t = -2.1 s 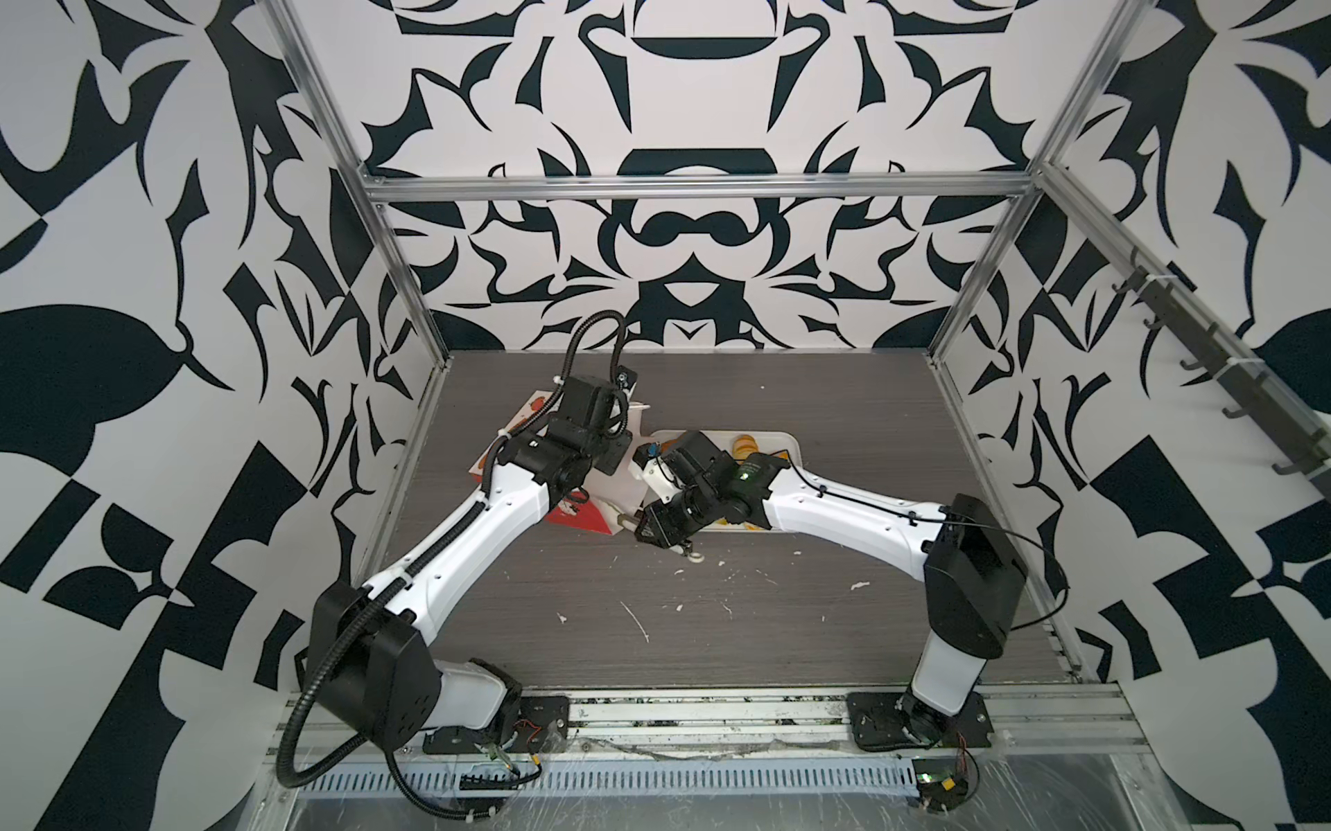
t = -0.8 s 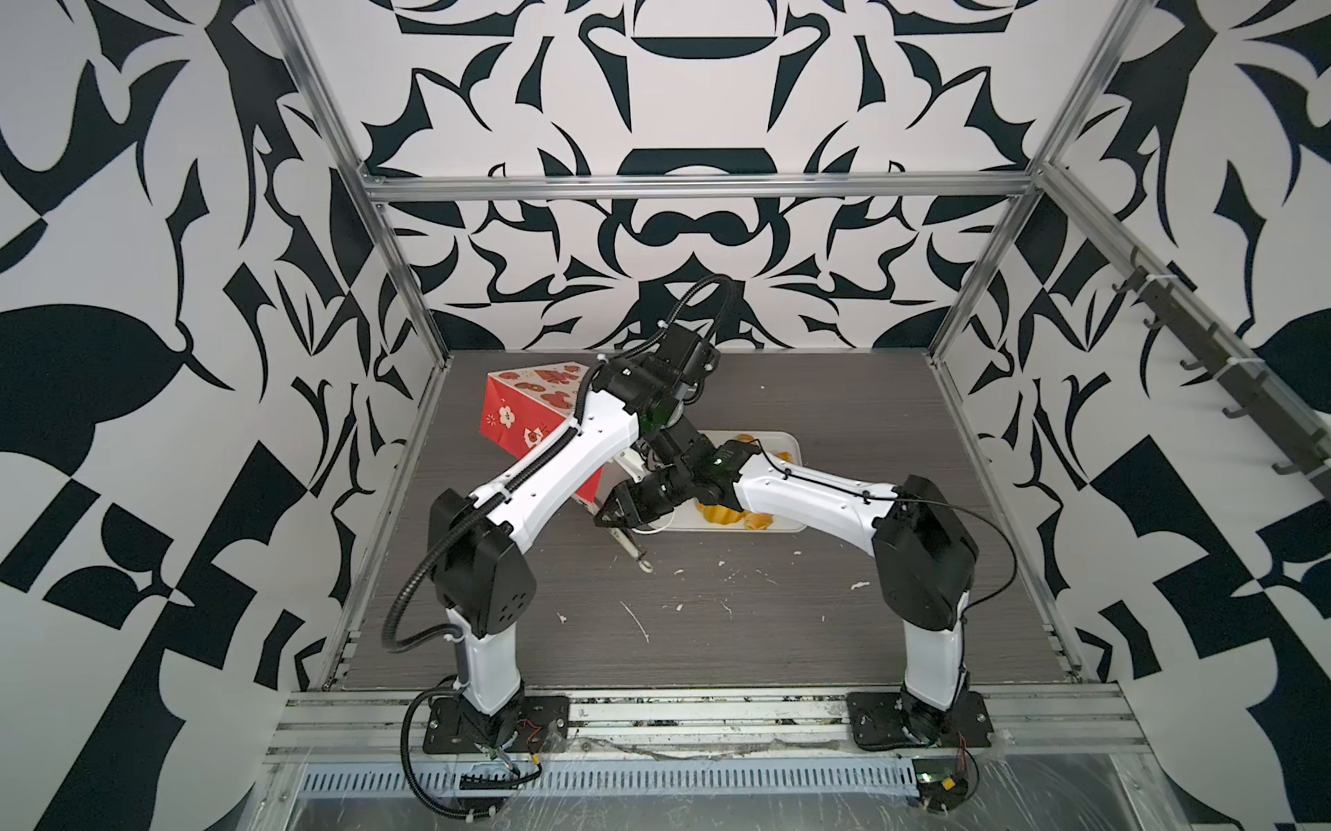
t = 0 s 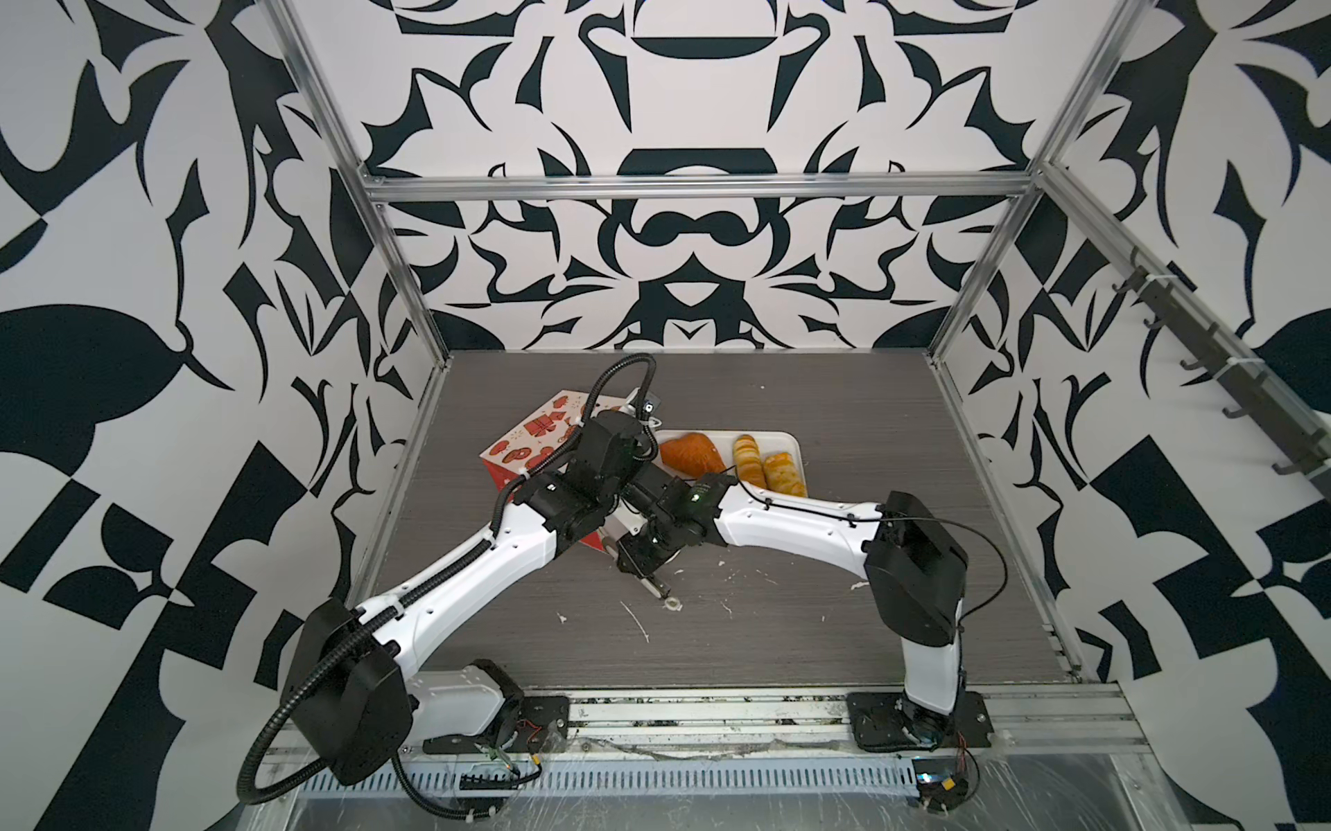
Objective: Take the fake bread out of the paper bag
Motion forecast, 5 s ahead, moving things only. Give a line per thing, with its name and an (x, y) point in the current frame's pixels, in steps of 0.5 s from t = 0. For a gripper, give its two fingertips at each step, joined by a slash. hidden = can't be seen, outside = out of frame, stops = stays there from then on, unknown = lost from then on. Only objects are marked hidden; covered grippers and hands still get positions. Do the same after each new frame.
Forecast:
metal tongs with white tips: (632, 561) (657, 530) (664, 524) (658, 535) (661, 529) (658, 528) (656, 526) (659, 527) (663, 524) (660, 518) (655, 515)
robot's left gripper: (607, 426)/(608, 427) (592, 446)/(593, 447) (596, 448)/(597, 449) (610, 445)/(611, 446) (607, 450)/(608, 451) (607, 450)/(608, 451) (608, 449)/(609, 450) stops
robot's right gripper: (623, 563)/(632, 556) (662, 518)/(670, 515) (658, 529)/(667, 526) (654, 537)/(663, 534) (650, 527)/(658, 525) (673, 538)/(682, 535) (655, 532)/(664, 530) (648, 539)/(665, 530) (655, 542)/(674, 526) (653, 535)/(672, 516) (649, 530)/(668, 510)

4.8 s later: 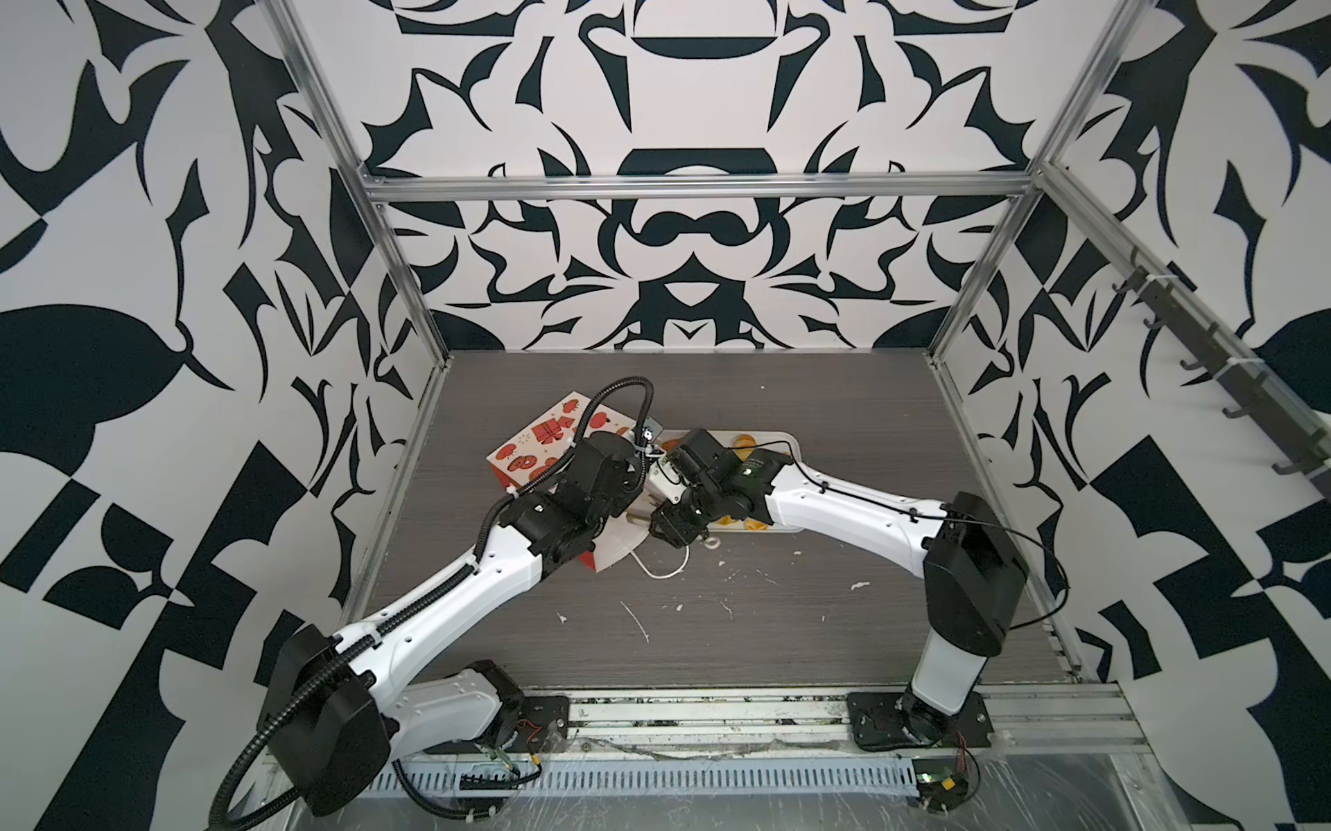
metal tongs with white tips: (657, 515) (651, 515) (651, 526) (651, 520) (654, 514) (650, 511) (658, 512) (674, 515) (693, 520) (703, 521) (695, 503)
robot's left gripper: (616, 453)/(617, 454) (619, 453)/(620, 454) (619, 454)/(620, 455) (619, 454)/(620, 455) (620, 454)/(621, 455) (620, 454)/(621, 455) (620, 454)/(621, 455) (622, 455)/(623, 456) (651, 449)/(652, 450) (624, 437)/(625, 438) (608, 441)/(610, 442)
robot's right gripper: (651, 532)/(670, 512) (645, 534)/(664, 513) (645, 541)/(663, 521) (645, 538)/(663, 515) (651, 539)/(669, 514) (647, 531)/(664, 508) (648, 527)/(663, 509) (669, 524)/(683, 507) (701, 548)/(716, 532) (721, 536)/(736, 521) (688, 518)/(703, 506)

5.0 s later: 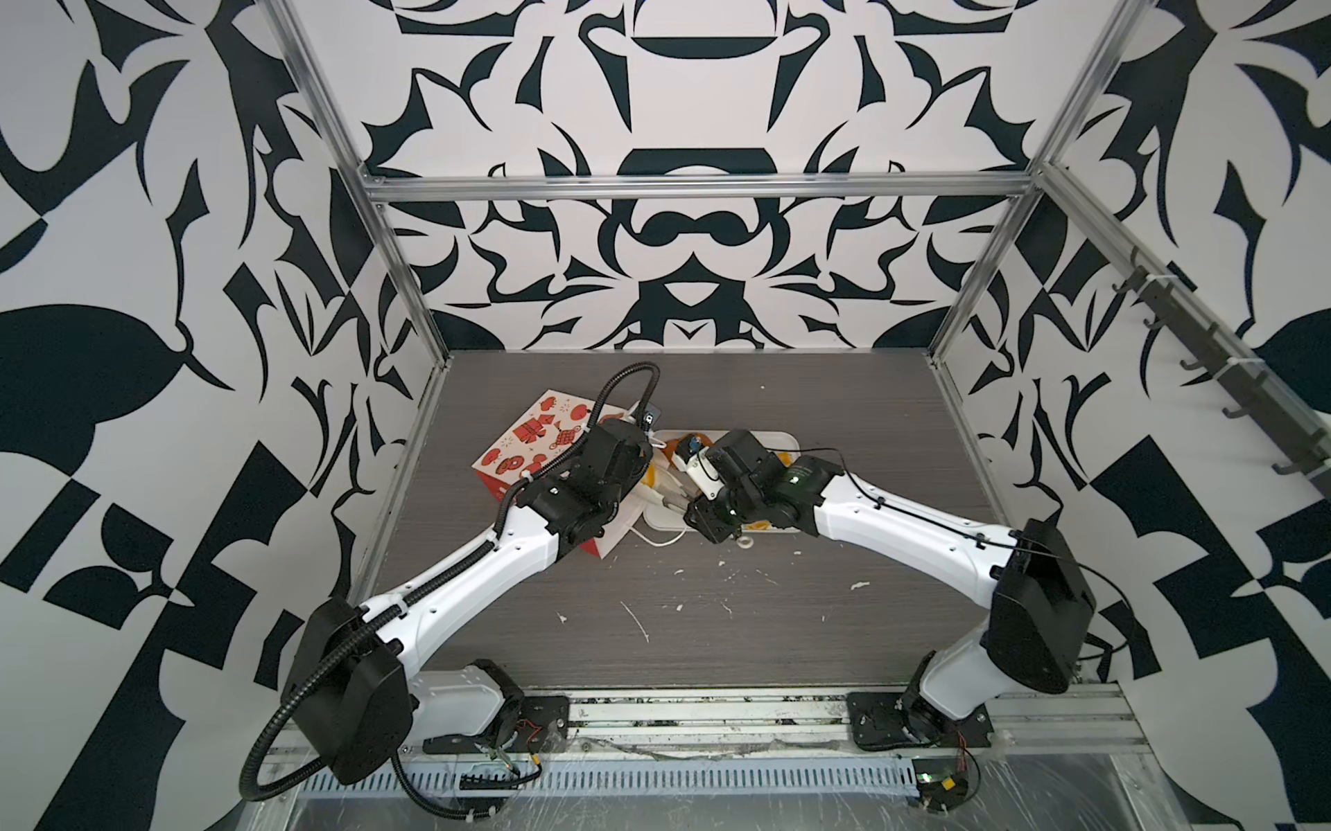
red and white paper bag: (566, 467) (549, 457) (554, 441) (565, 434) (570, 432) (570, 432) (573, 431) (588, 423) (613, 414) (619, 401) (607, 394)
metal tongs with white tips: (695, 503) (720, 503) (727, 513) (716, 524) (716, 519) (718, 517) (739, 509) (823, 467) (855, 478) stops
round golden ring bread: (647, 467) (663, 459) (675, 470) (667, 482) (668, 486) (670, 489) (672, 503) stops
robot's left gripper: (608, 441)/(610, 442) (570, 431)/(571, 432) (534, 393)/(535, 393) (535, 394)/(536, 394) (539, 394)/(540, 394) (539, 393)/(540, 394) (539, 393)/(540, 394) (552, 387)/(554, 387) (584, 380)/(585, 380) (592, 363)/(593, 363) (576, 360)/(577, 360)
robot's right gripper: (688, 518)/(703, 506) (736, 515)/(752, 503) (731, 535)/(746, 524) (719, 540)/(738, 526) (721, 534)/(742, 519) (723, 529)/(745, 514) (729, 526)/(750, 510) (813, 467)/(837, 465) (848, 490)/(878, 494) (851, 491)/(888, 498) (857, 480)/(898, 490)

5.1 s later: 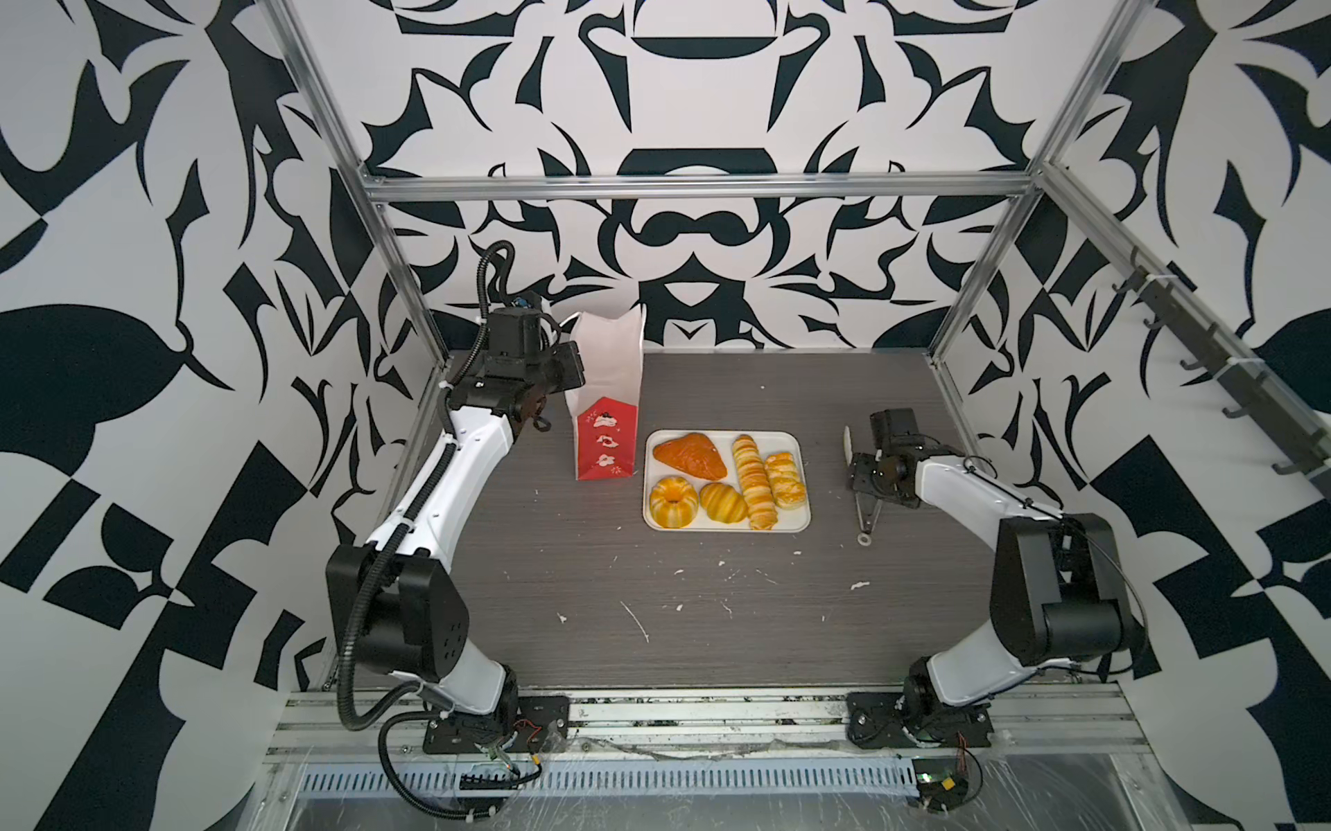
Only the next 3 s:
robot's left gripper: (575, 359)/(576, 359) (571, 359)/(579, 357) (546, 358)/(592, 345) (480, 321)/(541, 311) (449, 452)/(507, 436) (468, 472)/(520, 460) (468, 479)/(519, 465)
robot's right gripper: (857, 480)/(897, 490) (852, 486)/(892, 496) (851, 485)/(890, 496) (851, 482)/(890, 493) (871, 457)/(916, 466) (871, 463)/(916, 471) (870, 484)/(908, 491)

